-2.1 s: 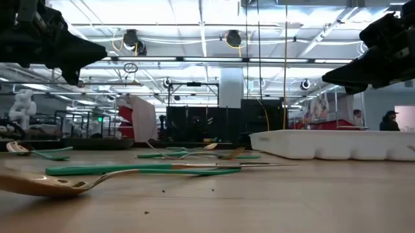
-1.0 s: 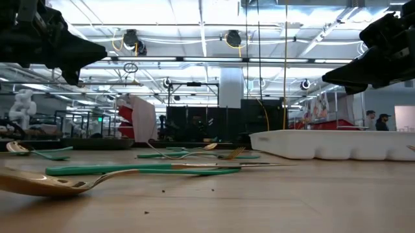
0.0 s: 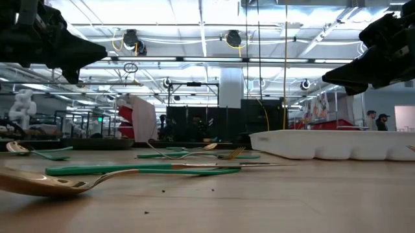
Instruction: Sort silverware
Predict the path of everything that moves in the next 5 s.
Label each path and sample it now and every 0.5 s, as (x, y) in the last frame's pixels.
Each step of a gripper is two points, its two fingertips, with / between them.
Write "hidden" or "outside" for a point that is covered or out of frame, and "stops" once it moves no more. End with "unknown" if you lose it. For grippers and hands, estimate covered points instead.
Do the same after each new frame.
robot's left gripper: (107, 54)/(105, 50) (108, 43)/(106, 38) outside outside outside outside outside outside outside stops
robot's right gripper: (325, 77)/(322, 79) (323, 31)/(320, 37) outside outside outside outside outside outside outside outside outside

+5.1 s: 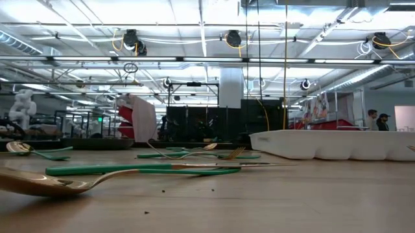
gold fork with green handle: (413, 148) (413, 148) (413, 148) (413, 148) hidden hidden hidden hidden (379, 78) (340, 62) (346, 87)
robot's right gripper: outside outside outside outside outside outside outside outside outside (360, 72)/(363, 72) (355, 98)/(359, 99)

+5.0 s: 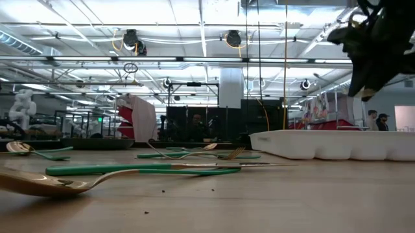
gold fork with green handle: (346, 87) (338, 97) (335, 110) hidden hidden hidden hidden hidden hidden hidden hidden
robot's right gripper: (355, 98)/(359, 99) (341, 108)/(344, 109) (335, 122)/(338, 122) (343, 141)/(347, 142) (353, 149)/(358, 150) (345, 146)/(362, 151) (339, 126)/(354, 131) (392, 91)/(409, 96) outside outside outside

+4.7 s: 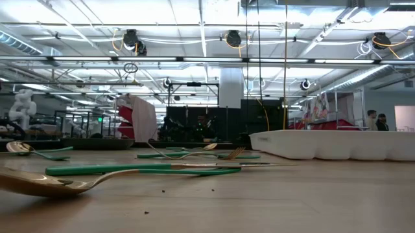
gold knife with green handle: hidden hidden hidden hidden hidden hidden (412, 156) (412, 155) (412, 154) (412, 151) (412, 145)
robot's left gripper: outside outside outside outside outside outside outside outside (182, 16)/(182, 10) (263, 7)/outside (317, 33)/(315, 23)

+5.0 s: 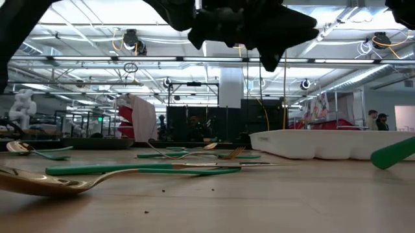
gold knife with green handle: (412, 145) (412, 134) (393, 119) (370, 110) (355, 108) (341, 106) (334, 105) (332, 110) (329, 109) (327, 108) (326, 108)
robot's left gripper: (317, 33)/(315, 23) (317, 60)/(313, 53) (312, 73)/(308, 67) (311, 105)/(307, 100) (316, 111)/(312, 107) (312, 127)/(309, 123) (312, 152)/(312, 152) (302, 160)/(302, 160) (291, 160)/(291, 160) (291, 156)/(291, 155) (292, 149)/(292, 149)
robot's right gripper: outside outside outside (375, 97)/(375, 97) (366, 97)/(366, 97) (339, 97)/(339, 97) (331, 96)/(331, 96) (321, 94)/(324, 98) (378, 87)/(371, 96) (363, 94)/(356, 101) (358, 108)/(358, 108)

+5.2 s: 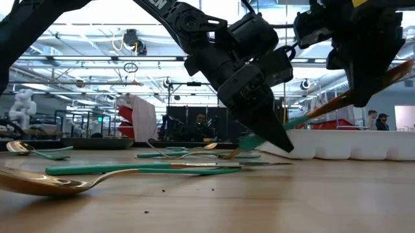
gold knife with green handle: (326, 109) (327, 111) (307, 108) (292, 104) (300, 91) (309, 78) (316, 93) (314, 109) hidden hidden hidden
white cutlery tray: (340, 144) (340, 144) (340, 144) (340, 144) (340, 144) (340, 144) (340, 144) (340, 144) (340, 144) (339, 144) (332, 144)
robot's left gripper: (289, 150)/(289, 150) (260, 128)/(258, 122) (239, 34)/(237, 24) (233, 36)/(230, 24) (232, 70)/(230, 57) (230, 29)/(226, 12) outside outside outside outside outside
robot's right gripper: (362, 107)/(362, 107) (357, 107)/(357, 107) (324, 88)/(324, 88) (315, 78)/(315, 78) (308, 59)/(308, 59) (326, 51)/(326, 51) (327, 90)/(327, 90) (322, 106)/(322, 106) (317, 110)/(317, 110) (325, 132)/(325, 132) (315, 140)/(315, 140)

